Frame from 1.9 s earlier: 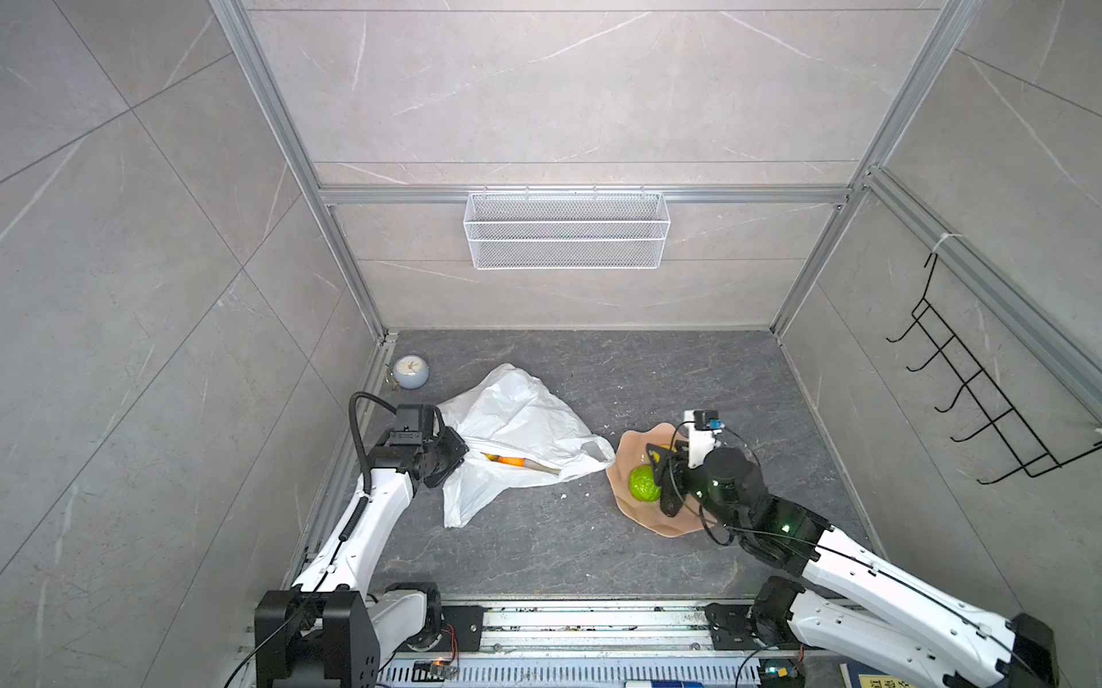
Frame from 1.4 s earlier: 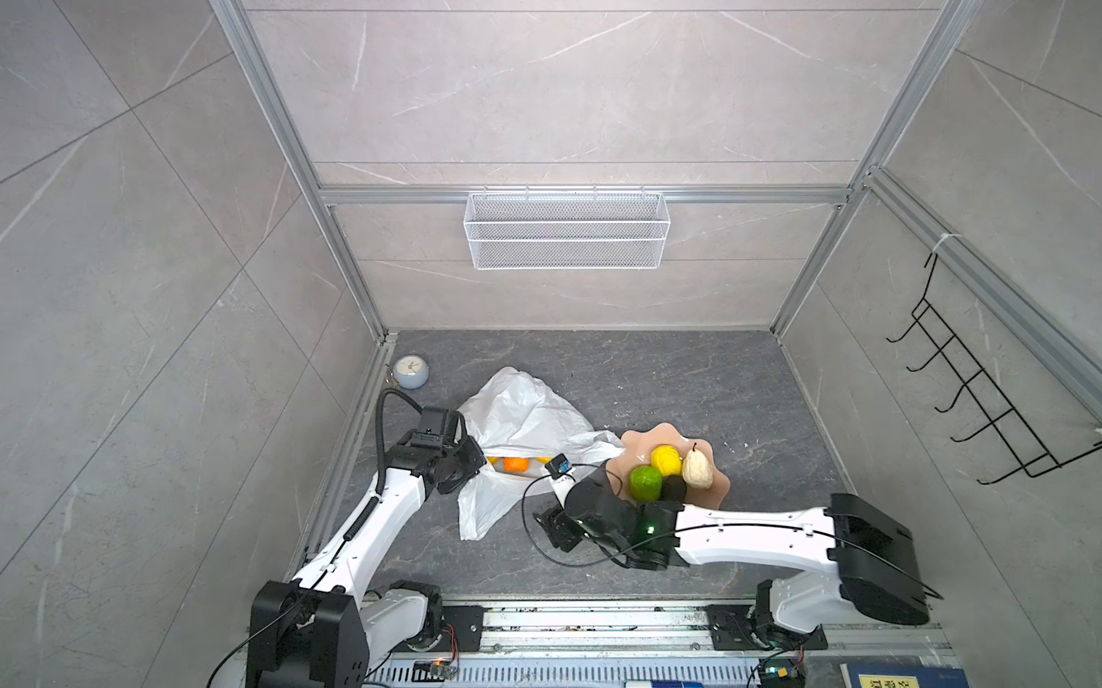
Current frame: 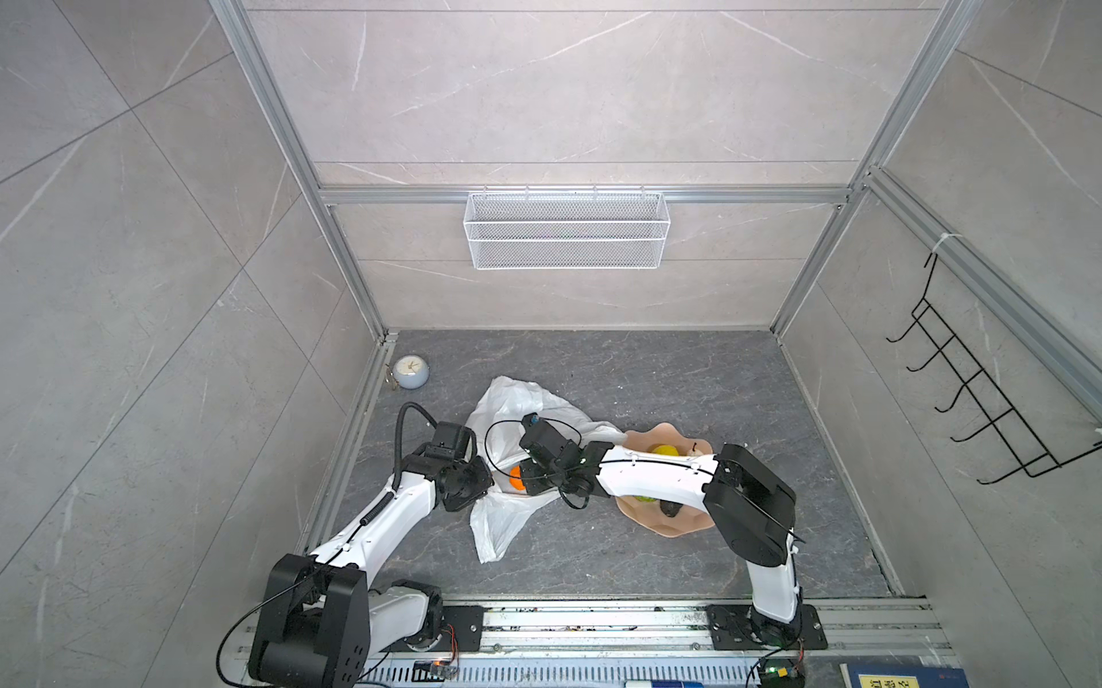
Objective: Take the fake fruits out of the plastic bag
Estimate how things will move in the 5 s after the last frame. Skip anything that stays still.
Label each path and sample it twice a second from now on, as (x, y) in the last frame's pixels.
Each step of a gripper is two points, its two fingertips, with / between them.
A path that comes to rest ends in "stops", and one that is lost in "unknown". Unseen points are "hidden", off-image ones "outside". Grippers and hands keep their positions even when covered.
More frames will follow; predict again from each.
orange fruit: (520, 476) (519, 478) (527, 480) (568, 481) (627, 463) (643, 454) (637, 451) (637, 452) hidden (639, 454) hidden
right gripper: (522, 490)/(517, 464) (521, 489)/(516, 464) (529, 493)/(525, 466) (572, 498)/(569, 467) (631, 481)/(631, 450) (644, 467)/(644, 440) (637, 461)/(637, 437) (639, 464)/(635, 435) (628, 473)/(623, 442) (564, 495)/(554, 466) (548, 479)/(536, 454)

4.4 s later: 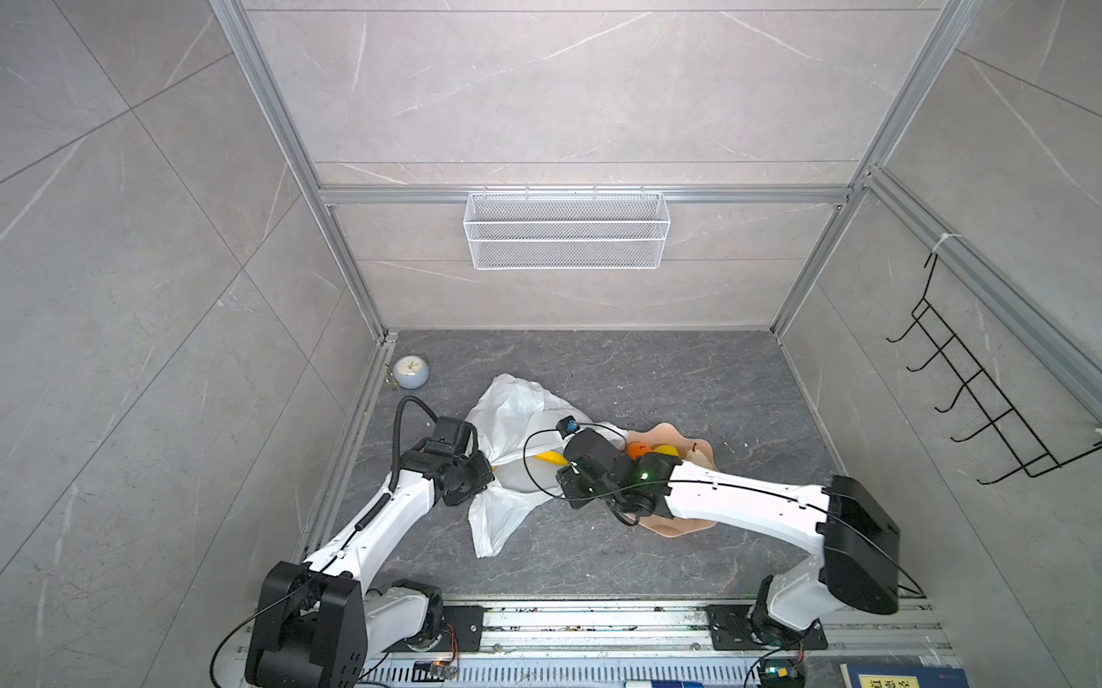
yellow banana: (539, 454) (539, 454) (541, 455) (542, 456) (546, 463) (555, 470) (579, 470) (625, 464) (677, 456) (672, 459) (670, 462)
right gripper: (568, 499)/(558, 470) (549, 480)/(537, 454) (545, 477)/(533, 453) (540, 474)/(528, 453) (549, 481)/(537, 461) (567, 495)/(557, 471) (601, 508)/(592, 481) (644, 510)/(640, 483) (680, 499)/(685, 475) (672, 497)/(684, 480) (665, 498)/(685, 484)

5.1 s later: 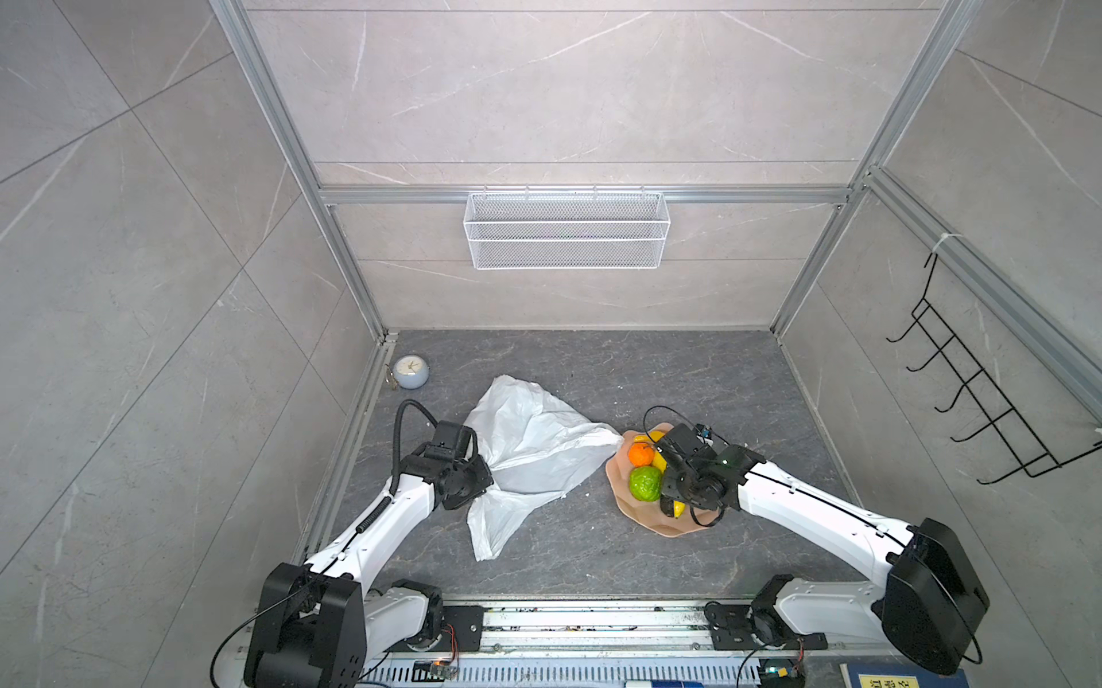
dark grape bunch: hidden hidden hidden hidden hidden hidden hidden (535, 432) (527, 428) (519, 423) (512, 423)
left gripper: (492, 478)/(489, 485) (492, 478)/(489, 485) (496, 474)/(494, 485) (501, 469)/(501, 484) (505, 464)/(508, 483) (510, 461)/(511, 486) (515, 459)/(513, 488) (518, 430)/(515, 449) (516, 417)/(509, 430) (507, 415)/(502, 427) (496, 425)/(492, 437)
right gripper: (665, 499)/(685, 485) (665, 500)/(690, 488) (628, 497)/(645, 481) (582, 492)/(587, 471) (536, 488)/(530, 461) (527, 478)/(520, 451) (527, 466)/(522, 440) (541, 461)/(534, 434) (548, 458)/(541, 432) (549, 460)/(543, 435) (538, 461)/(532, 435)

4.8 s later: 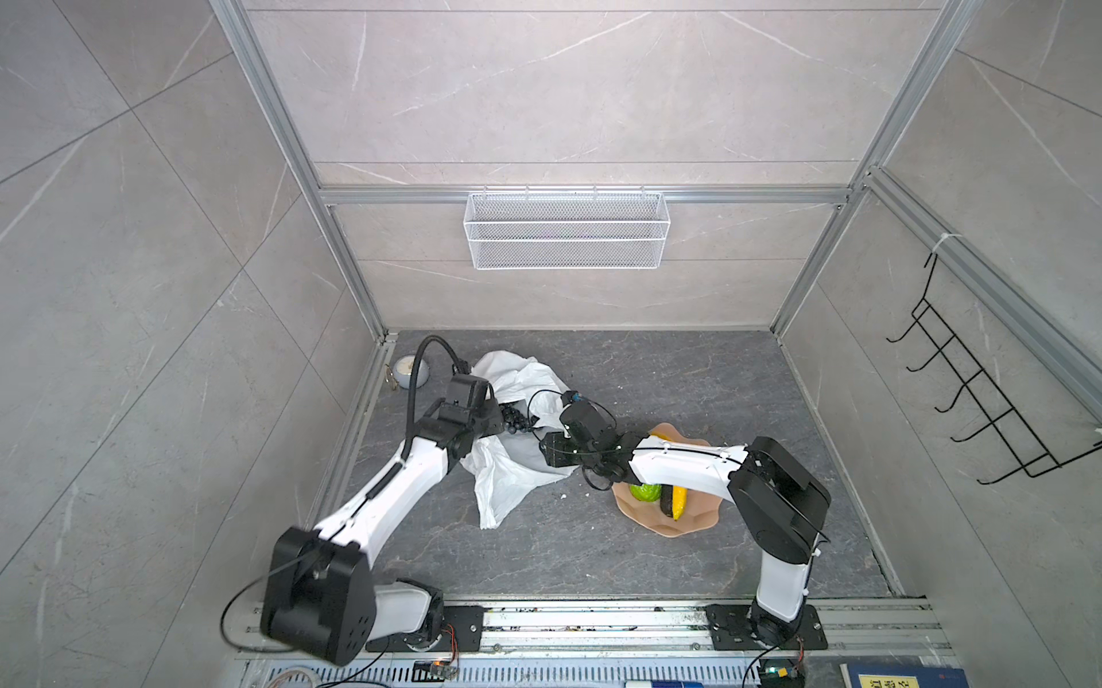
white plastic bag: (517, 433) (512, 453) (511, 459) (506, 451) (502, 449) (512, 461) (521, 473) stops
dark grape bunch: (515, 418) (506, 434) (500, 438) (497, 433) (497, 436) (512, 448) (527, 457) (523, 452) (523, 452) (526, 457) (524, 465)
left gripper: (501, 415)/(498, 427) (485, 447)/(482, 458) (480, 460)/(477, 470) (481, 458)/(477, 467) (481, 468)/(477, 477) (485, 481)/(480, 489) (484, 485)/(481, 492) (486, 482)/(482, 488) (486, 482)/(482, 488) (483, 476)/(479, 483) (484, 461)/(480, 468)
right gripper: (549, 463)/(542, 437) (516, 458)/(510, 432) (498, 446)/(492, 420) (493, 434)/(484, 408) (489, 435)/(479, 410) (505, 446)/(495, 422) (516, 452)/(508, 428) (506, 444)/(498, 420) (511, 445)/(500, 421) (519, 451)/(509, 426) (528, 468)/(520, 441)

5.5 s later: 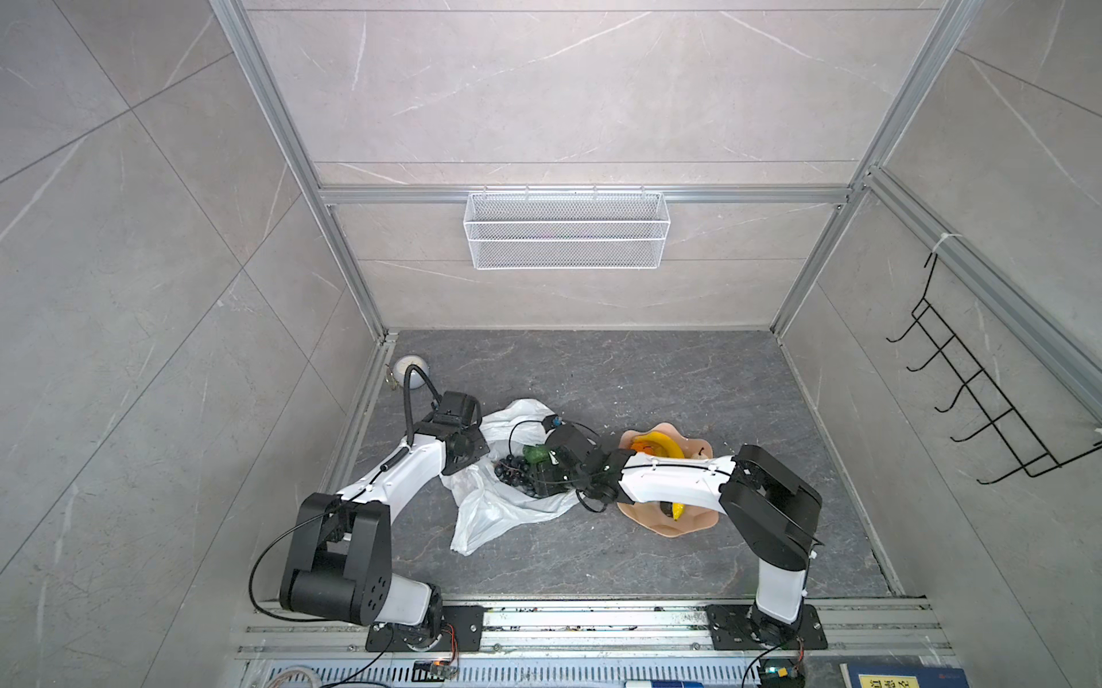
white plastic bag: (508, 471) (520, 471) (525, 470) (529, 470) (532, 471) (532, 468) (531, 465) (523, 459) (517, 457) (517, 462) (517, 467)
dark grape bunch: (522, 473) (534, 471) (544, 475) (548, 469) (551, 464) (551, 463) (550, 464) (543, 462) (532, 460) stops
left gripper: (486, 447)/(480, 454) (504, 445)/(498, 452) (511, 444)/(505, 451) (514, 446)/(507, 453) (515, 449)/(508, 456) (515, 449)/(508, 456) (511, 448)/(504, 455) (499, 445)/(492, 452) (482, 445)/(477, 452) (480, 454)/(475, 461) (478, 463)/(473, 470)
right gripper: (537, 485)/(530, 456) (544, 488)/(537, 461) (542, 476)/(532, 449) (551, 461)/(536, 439) (554, 449)/(530, 435) (558, 449)/(539, 437) (558, 470)/(545, 448) (585, 491)/(577, 464) (616, 495)/(609, 467) stops

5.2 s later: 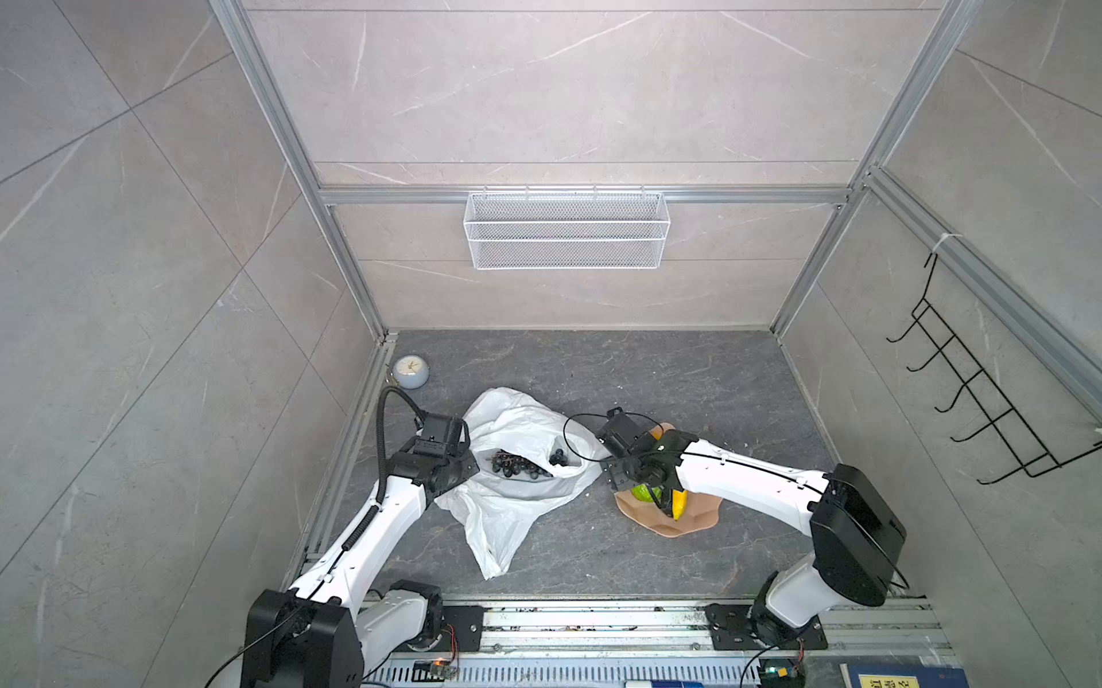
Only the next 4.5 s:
dark grape bunch: (525, 463) (524, 463) (522, 464) (522, 464) (523, 463) (523, 463) (525, 463) (530, 463) (556, 457) (589, 449)
right gripper: (615, 488)/(604, 461) (572, 486)/(559, 460) (529, 483)/(514, 460) (509, 478)/(493, 455) (508, 475)/(491, 451) (507, 475)/(491, 451) (508, 475)/(493, 455) (519, 477)/(509, 458) (556, 469)/(546, 449) (598, 463)/(589, 440)

